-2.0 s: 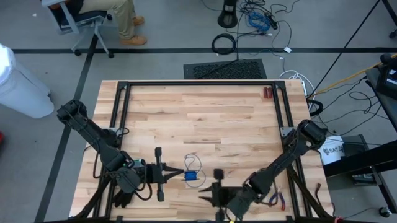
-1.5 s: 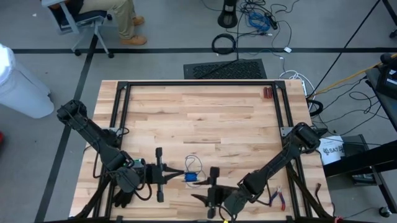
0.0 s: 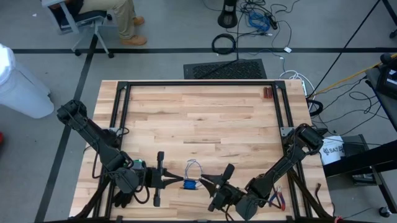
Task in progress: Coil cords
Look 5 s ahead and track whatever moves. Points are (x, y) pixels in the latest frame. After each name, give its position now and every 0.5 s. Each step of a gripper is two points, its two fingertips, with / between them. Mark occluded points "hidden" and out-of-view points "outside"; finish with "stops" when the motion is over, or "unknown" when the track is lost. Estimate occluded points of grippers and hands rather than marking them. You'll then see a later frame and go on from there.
blue wire spool: (190, 185) (189, 184) (189, 168) (193, 165) (191, 172) (188, 179) (185, 188) stops
robot's left gripper: (184, 179)/(184, 179) (184, 178)/(184, 179) (182, 164)/(182, 164) (186, 162)/(186, 162) (187, 165)/(187, 165) (180, 172)/(180, 172) (179, 182)/(179, 183) stops
robot's right gripper: (200, 177)/(201, 175) (201, 178)/(201, 178) (199, 185)/(199, 185) (189, 183)/(189, 183) (190, 182)/(190, 182) (192, 180)/(192, 180) (196, 178)/(196, 177) (203, 181)/(203, 178) (199, 184)/(200, 181) (202, 185)/(202, 177) (201, 186)/(202, 177)

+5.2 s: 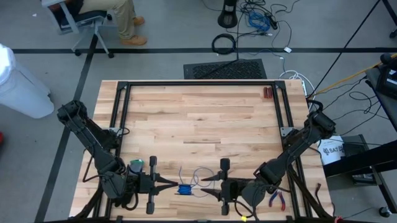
blue wire spool: (185, 190) (185, 190) (185, 190) (185, 190) (184, 190) (184, 190) (184, 191) (184, 189) (184, 182) (189, 172) (192, 169)
robot's left gripper: (178, 185)/(178, 185) (178, 185)/(178, 185) (178, 185)/(178, 185) (178, 185)/(178, 185) (178, 185)/(178, 185) (178, 185)/(178, 185) (178, 185)/(178, 185) (177, 186)/(177, 186) (177, 178)/(177, 178) (183, 168)/(183, 168) (185, 165)/(185, 165)
robot's right gripper: (201, 188)/(201, 180) (195, 186)/(196, 178) (195, 183)/(195, 182) (196, 186)/(196, 183) (197, 186)/(197, 183) (197, 186)/(197, 184) (197, 187)/(197, 183) (197, 186)/(197, 186) (199, 184)/(199, 184) (198, 190)/(198, 190) (192, 189)/(192, 189)

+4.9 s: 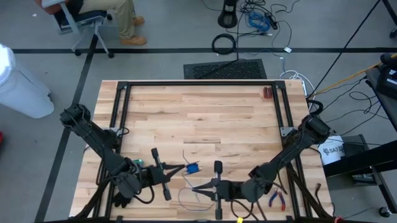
blue wire spool: (193, 168) (190, 173) (182, 184) (187, 181) (192, 177) (197, 174) (197, 176) (197, 176) (197, 176) (197, 176) (196, 171)
thin blue wire: (194, 188) (193, 189) (192, 189) (195, 189) (199, 189) (202, 188) stops
robot's left gripper: (185, 165)/(185, 165) (182, 171)/(182, 171) (175, 179)/(175, 180) (176, 177)/(176, 177) (189, 167)/(189, 167) (191, 170)/(191, 170) (190, 171)/(190, 171) (190, 171)/(190, 171) (190, 171)/(190, 171) (190, 171)/(190, 171) (189, 168)/(189, 168)
robot's right gripper: (193, 189)/(193, 189) (191, 188)/(191, 188) (195, 175)/(195, 175) (207, 169)/(207, 169) (218, 166)/(218, 163) (213, 175)/(213, 168) (210, 181)/(209, 175) (211, 180)/(210, 174) (209, 178)/(209, 171) (208, 173)/(208, 172) (209, 173)/(209, 173)

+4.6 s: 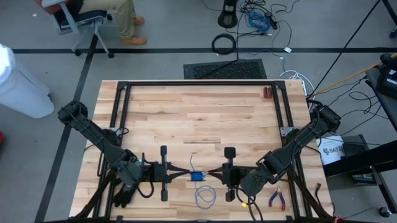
blue wire spool: (197, 176) (196, 170) (195, 164) (196, 160) (196, 160) (194, 165) (191, 170) (189, 171) (189, 172) stops
robot's left gripper: (190, 171)/(190, 172) (189, 166)/(189, 166) (189, 161)/(189, 161) (189, 157)/(189, 157) (189, 158)/(189, 158) (186, 164)/(186, 164) (183, 166)/(183, 166) (182, 168)/(182, 168) stops
robot's right gripper: (208, 172)/(208, 172) (208, 174)/(208, 174) (204, 177)/(204, 177) (199, 180)/(199, 180) (197, 178)/(197, 178) (204, 175)/(204, 175) (213, 170)/(213, 168) (200, 180)/(200, 176) (196, 180)/(196, 175) (191, 181)/(191, 174) (191, 182)/(190, 174)

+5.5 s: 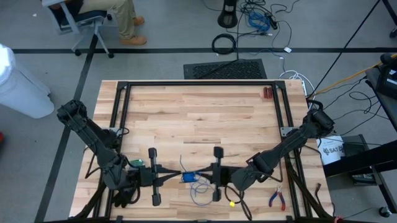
blue wire spool: (189, 177) (187, 169) (188, 156) (189, 154) (186, 162) (182, 166) (182, 166) (182, 168) (183, 170) stops
robot's left gripper: (181, 173)/(181, 173) (179, 164)/(179, 164) (180, 153)/(180, 153) (181, 152)/(181, 152) (178, 161)/(178, 161) (174, 164)/(174, 164) (174, 164)/(174, 164) (174, 164)/(174, 164) (176, 168)/(176, 168) stops
robot's right gripper: (195, 172)/(195, 172) (204, 176)/(204, 176) (199, 182)/(199, 182) (190, 180)/(190, 180) (193, 176)/(193, 176) (207, 164)/(207, 163) (212, 174)/(212, 170) (201, 179)/(201, 172) (192, 174)/(193, 167) (193, 175)/(194, 168) (193, 179)/(193, 171)

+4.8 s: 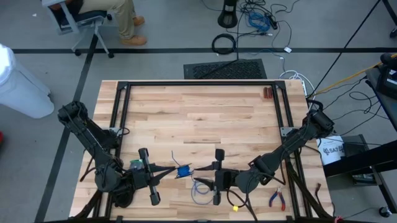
blue wire spool: (184, 171) (184, 171) (184, 173) (184, 174) (186, 167) (187, 160) (186, 161) (181, 168) (179, 172) (182, 171) (185, 169)
robot's left gripper: (176, 168)/(176, 168) (176, 169)/(176, 169) (176, 169)/(176, 169) (176, 171)/(176, 171) (177, 161)/(177, 161) (180, 157)/(180, 157) (179, 159)/(179, 160) (172, 166)/(172, 166) (171, 169)/(171, 170) (174, 167)/(174, 167) (178, 167)/(178, 167)
robot's right gripper: (194, 177)/(194, 169) (192, 177)/(192, 170) (192, 174)/(192, 167) (196, 169)/(196, 169) (204, 175)/(204, 175) (193, 177)/(193, 177) (190, 174)/(190, 174) (195, 170)/(195, 170) (208, 173)/(208, 169) (197, 183)/(197, 176) (194, 179)/(194, 170)

